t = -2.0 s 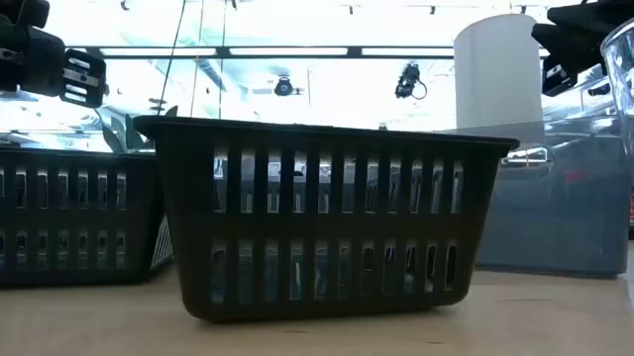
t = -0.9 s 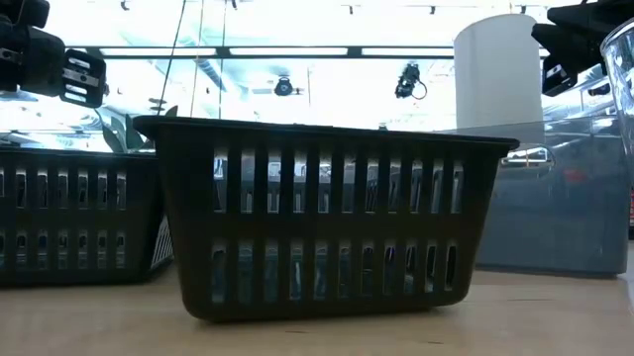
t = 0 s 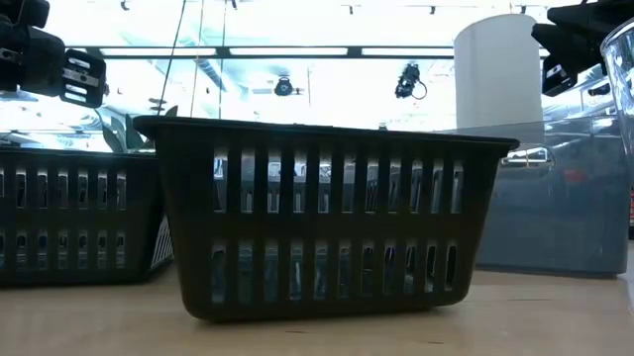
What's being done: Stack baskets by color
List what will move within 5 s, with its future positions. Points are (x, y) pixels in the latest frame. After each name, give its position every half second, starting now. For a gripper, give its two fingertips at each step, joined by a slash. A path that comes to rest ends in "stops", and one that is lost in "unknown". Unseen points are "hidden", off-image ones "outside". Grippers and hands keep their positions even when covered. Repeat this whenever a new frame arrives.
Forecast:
robot's right gripper: (546, 17)/(530, 30) (546, 17)/(530, 30) (546, 17)/(530, 30) (545, 16)/(530, 28) (505, 44)/(505, 54) (512, 40)/(513, 51) (497, 37)/(498, 47) (474, 61)/(473, 71) (447, 104)/(445, 110) (409, 134)/(403, 136) (406, 158)/(387, 160)

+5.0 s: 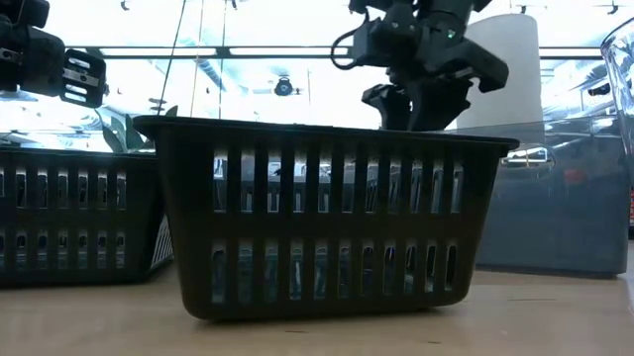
large translucent gray bin: (521, 197) (517, 177) (517, 190) (511, 194) (502, 191) (480, 100) (482, 78) (499, 121) (517, 158) (535, 173) (534, 179)
translucent gray bin: hidden hidden hidden hidden hidden (499, 206) (499, 206) (499, 206) (512, 205) (534, 205) (536, 206)
robot's right gripper: (406, 158)/(387, 160) (414, 175)/(389, 173) (425, 183)/(397, 183) (432, 210)/(413, 208) (432, 201)/(430, 201) (421, 117)/(421, 117) (451, 70)/(451, 70) (465, 113)/(464, 113) (449, 137)/(449, 137) (472, 167)/(467, 166) (478, 180)/(463, 180)

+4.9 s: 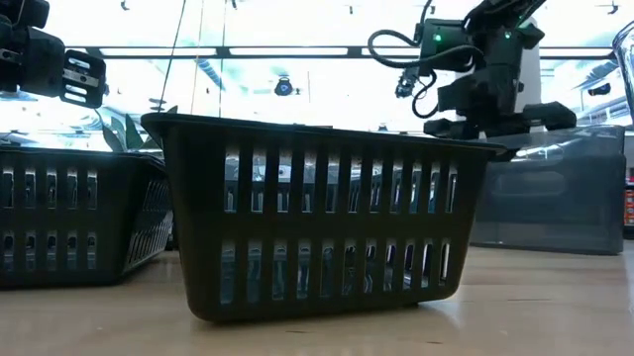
translucent gray bin: hidden hidden hidden hidden hidden hidden (297, 206) (302, 169) (341, 75) (437, 52) (511, 94)
robot's right gripper: (483, 186)/(469, 185) (434, 136)/(426, 140) (351, 56)/(345, 69) (314, 108)/(309, 115) (356, 161)/(331, 154) (360, 204)/(332, 193) (360, 226)/(351, 222) (338, 196)/(337, 196) (364, 102)/(363, 101) (495, 74)/(495, 74) (585, 106)/(585, 106)

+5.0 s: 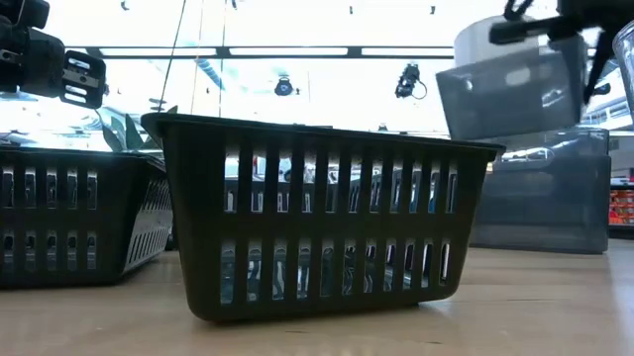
large translucent gray bin: (528, 180) (498, 180) (493, 180) stops
translucent gray bin: (530, 206) (500, 206) (496, 205) stops
translucent gray bin: (511, 94) (496, 144) (487, 153) (485, 158) stops
robot's left gripper: (49, 48)/(7, 33) (49, 48)/(7, 33) (49, 47)/(7, 32) (49, 47)/(7, 31) (49, 46)/(7, 31) (52, 3)/outside outside (115, 46)/(98, 22) (101, 70)/(82, 46) (112, 105)/(89, 76) (137, 137)/(123, 124)
robot's right gripper: (585, 106)/(585, 106) (572, 165)/(564, 165) (547, 141)/(520, 139) (472, 74)/(460, 79) (417, 34)/(409, 41) outside outside/(478, 0) (502, 12)/(502, 12) (516, 26)/(516, 27) stops

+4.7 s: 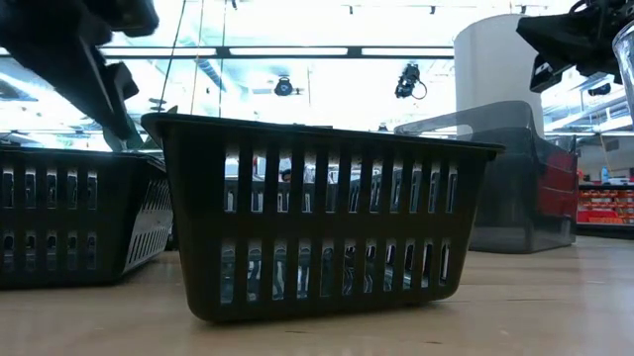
black slotted basket: (107, 208) (107, 208) (107, 208) (107, 208) (104, 201) (108, 162) (192, 115) (276, 67) (320, 58) (323, 91) (316, 134)
robot's left gripper: (125, 134)/(108, 116) (143, 151)/(131, 144) (141, 170)/(129, 166) (134, 203)/(122, 205) (116, 227)/(116, 227) (133, 142)/(132, 142) outside outside (179, 36)/(179, 36) (188, 120)/(171, 122) (216, 54)/(145, 36)

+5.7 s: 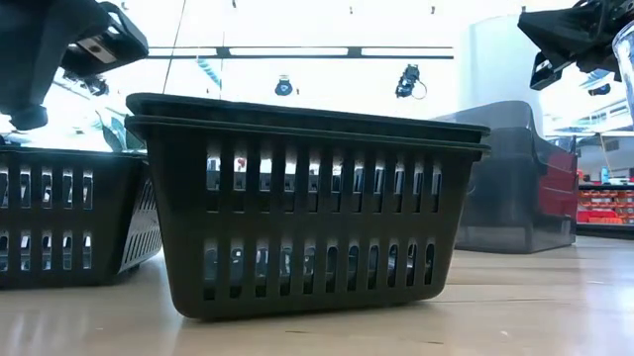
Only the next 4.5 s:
black slotted basket: (305, 217) (305, 217) (308, 217) (310, 217) (310, 217) (307, 215) (298, 212) (289, 209) (285, 214) (284, 216)
black slotted basket: (64, 217) (64, 217) (63, 199) (87, 162) (215, 62) (294, 18) (298, 57) (301, 97) (289, 157) (285, 170)
black slotted basket: (306, 194) (306, 194) (309, 194) (311, 195) (311, 195) (308, 194) (299, 191) (291, 188) (286, 192) (285, 193)
robot's left gripper: (25, 118)/outside (19, 129)/outside outside outside outside outside (209, 96)/(205, 96) (206, 128)/(163, 132) (194, 93)/(163, 89) (196, 125)/(186, 127)

